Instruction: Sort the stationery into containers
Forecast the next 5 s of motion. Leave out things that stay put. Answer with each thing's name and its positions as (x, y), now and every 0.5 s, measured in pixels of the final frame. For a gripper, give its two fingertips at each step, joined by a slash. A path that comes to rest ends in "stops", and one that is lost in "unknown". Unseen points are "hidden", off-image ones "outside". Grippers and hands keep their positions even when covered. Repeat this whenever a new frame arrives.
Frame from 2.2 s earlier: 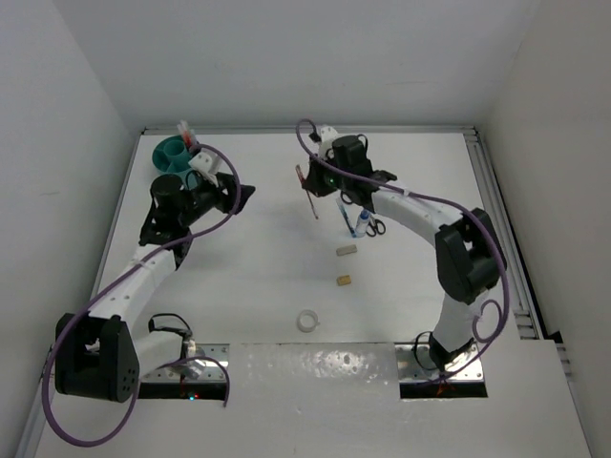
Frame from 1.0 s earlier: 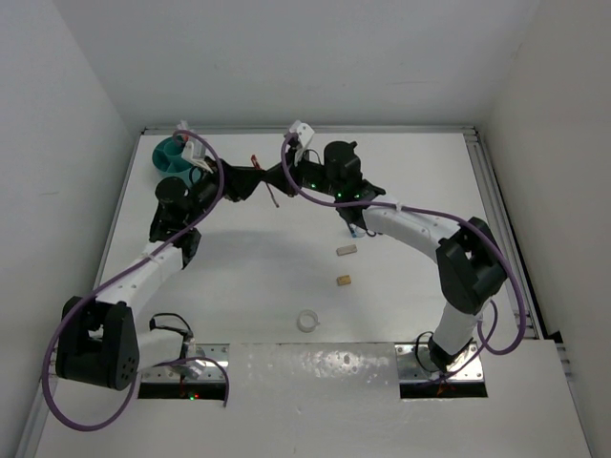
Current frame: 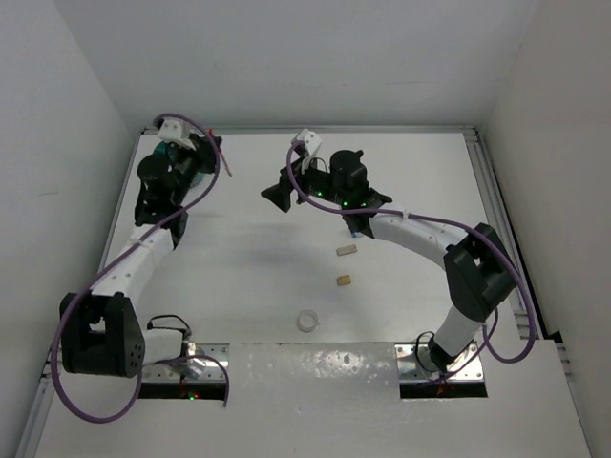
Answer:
red pen: (220, 153) hidden hidden hidden hidden hidden hidden hidden hidden hidden (186, 135)
blue pen: (347, 219) (347, 219) (347, 219) (347, 219) (347, 219) (347, 219) (345, 219) (340, 222) (334, 224) (304, 188) (279, 160)
robot's left gripper: (214, 135)/(215, 135) (176, 108)/(177, 108) (183, 110)/(184, 110) (182, 119)/(193, 119) (175, 110)/(190, 110) (196, 100)/(211, 107) (212, 121)/(226, 127) (215, 119)/(229, 124) (221, 121)/(234, 127) (263, 150)/(272, 156) (273, 149)/(280, 151)
robot's right gripper: (264, 190)/(280, 171) (286, 184)/(304, 168) (292, 185)/(310, 171) (295, 188)/(314, 175) (319, 177)/(329, 173) (336, 198)/(342, 197) (340, 210)/(348, 208) (336, 214)/(339, 214) (333, 219)/(333, 219) (286, 151)/(286, 151) (277, 153)/(277, 153)

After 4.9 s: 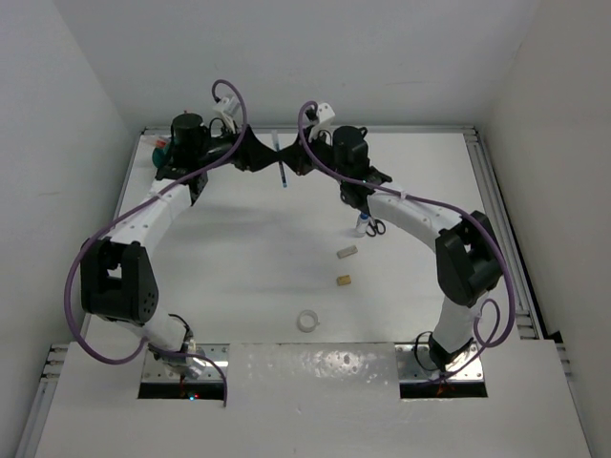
red pen: (186, 135) (186, 135) (186, 135) (186, 135) hidden (186, 135) (186, 136) (182, 136) hidden (166, 135) (166, 135)
blue pen: (280, 159) (279, 163) (279, 165) (277, 165) (213, 126) (168, 105) (159, 122) hidden hidden (156, 142) (156, 142)
clear-capped pink markers: (160, 144) (160, 144) (160, 144) (160, 144) hidden (160, 144) (160, 145) (159, 150) (159, 156) stops
robot's left gripper: (271, 151)/(279, 154) (274, 142)/(277, 142) (279, 147)/(284, 148) (279, 150)/(280, 150) (185, 95)/(187, 95) (162, 90)/(164, 90) (157, 103)/(159, 103) (161, 113)/(167, 113) (156, 113)/(168, 113) (133, 103)/(145, 102) (123, 102)/(138, 101)
robot's right gripper: (278, 152)/(278, 152) (277, 154)/(277, 154) (277, 158)/(277, 158) (271, 162)/(281, 156) (277, 170)/(295, 158) (279, 172)/(298, 162) (279, 177)/(298, 167) stops

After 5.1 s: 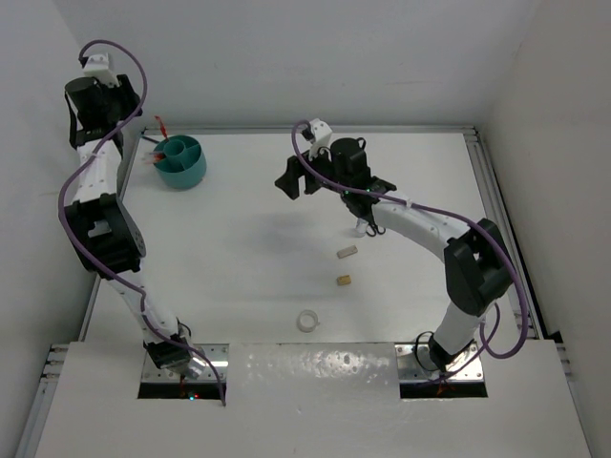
robot's left gripper: (119, 98)/(134, 96) (106, 107)/(120, 103) (105, 121)/(116, 114) (117, 124)/(126, 117) (125, 134)/(135, 128) (123, 129)/(134, 124) (127, 133)/(135, 125) (124, 121)/(132, 115) (140, 122)/(146, 116) (147, 126)/(152, 118) (155, 128)/(159, 122)
robot's right gripper: (277, 181)/(296, 169) (276, 179)/(294, 169) (265, 192)/(283, 182) (255, 210)/(273, 199) (258, 211)/(277, 199) (260, 213)/(280, 201) (279, 225)/(299, 212) (282, 225)/(302, 212) (285, 226)/(305, 213) stops

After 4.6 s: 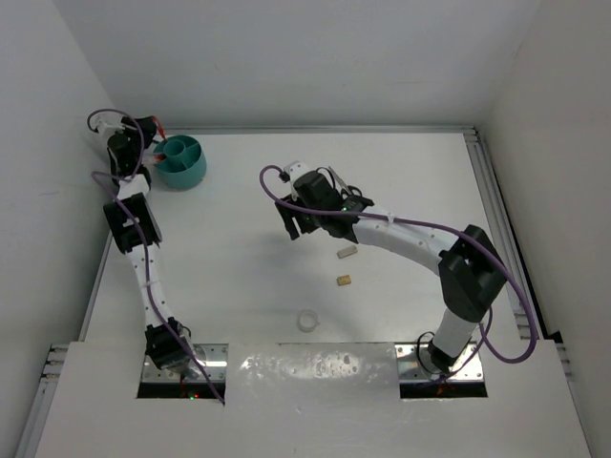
red pen: (165, 135) (167, 135) (165, 135) (163, 138) (161, 139) (161, 140) (165, 139) (168, 140) (168, 140) (169, 142) (169, 148)
teal round organizer: (180, 161) (182, 160) (182, 160) (182, 160) (182, 160) (182, 160) (187, 159) (190, 158) stops
clear-capped pink markers: (159, 156) (161, 156) (161, 157) (162, 159) (163, 160) (163, 160) (167, 159) (170, 158) (170, 158) (172, 160) (180, 163)
robot's left gripper: (147, 125)/(152, 117) (156, 129)/(160, 122) (155, 133)/(158, 126) (148, 143)/(151, 136) (146, 144)/(150, 137) (139, 112)/(143, 105) (154, 124)/(158, 116) (158, 127)/(161, 118) (158, 132)/(162, 123) (160, 142)/(164, 132) (155, 130)/(161, 120)
robot's right gripper: (289, 225)/(308, 213) (288, 223)/(308, 211) (287, 219)/(308, 207) (276, 212)/(296, 198) (264, 203)/(285, 188) (261, 207)/(281, 191) stops

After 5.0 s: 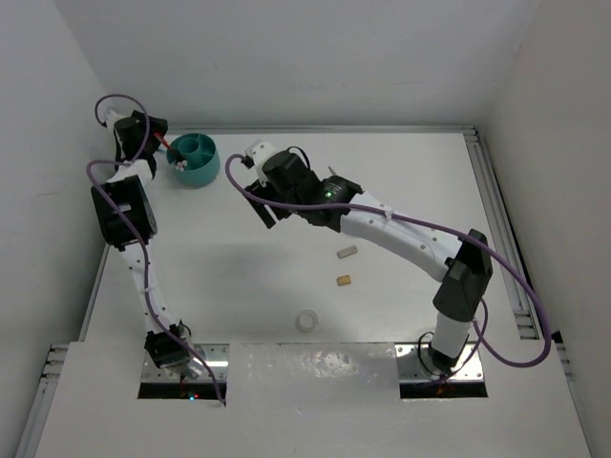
red pen: (169, 148) (167, 147) (167, 147) (167, 147) (167, 147) (167, 149) (168, 153) (171, 159) stops
blue pen: (162, 151) (162, 151) (162, 151) (162, 151) hidden hidden hidden hidden hidden hidden (156, 174)
clear-capped pink markers: (180, 163) (180, 163) (180, 163) (180, 163) (181, 163) (183, 164) (189, 164) (196, 163) stops
robot's left gripper: (156, 132)/(162, 121) (149, 115)/(155, 105) (154, 130)/(160, 121) (153, 142)/(160, 132) (157, 151)/(161, 143) (160, 159)/(163, 154) (163, 170)/(166, 165) (161, 173)/(165, 168) (153, 176)/(161, 164) (123, 155)/(137, 143) (131, 134)/(140, 126)
robot's right gripper: (262, 209)/(283, 191) (266, 211)/(286, 192) (266, 210)/(287, 191) (265, 208)/(286, 189) (261, 211)/(282, 192) (261, 210)/(283, 190) (264, 216)/(286, 195) (267, 223)/(290, 202) (269, 225)/(291, 204) (280, 231)/(302, 209) (290, 240)/(312, 218)

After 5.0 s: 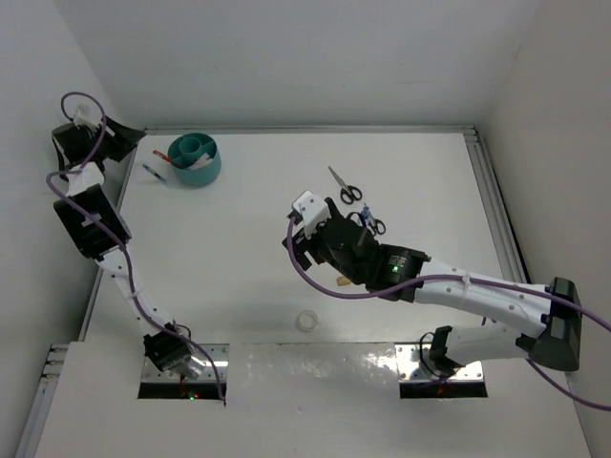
blue pen: (156, 174) (156, 175) (157, 176) (158, 182) (158, 198) (160, 210) (156, 215) stops
robot's left gripper: (137, 141)/(144, 132) (150, 146)/(155, 137) (154, 157)/(161, 148) (153, 164)/(161, 156) (148, 185)/(155, 176) (153, 203)/(161, 193) (148, 210)/(161, 207) (148, 198)/(161, 208) (152, 205)/(161, 215) (157, 213)/(160, 217) (162, 217)/(162, 218)
robot's right gripper: (291, 239)/(313, 218) (292, 236)/(315, 217) (293, 234)/(316, 215) (294, 231)/(318, 213) (298, 231)/(323, 213) (303, 237)/(328, 218) (300, 248)/(324, 226) (301, 259)/(324, 236) (291, 262)/(312, 237) (288, 260)/(309, 234) (291, 254)/(314, 229)

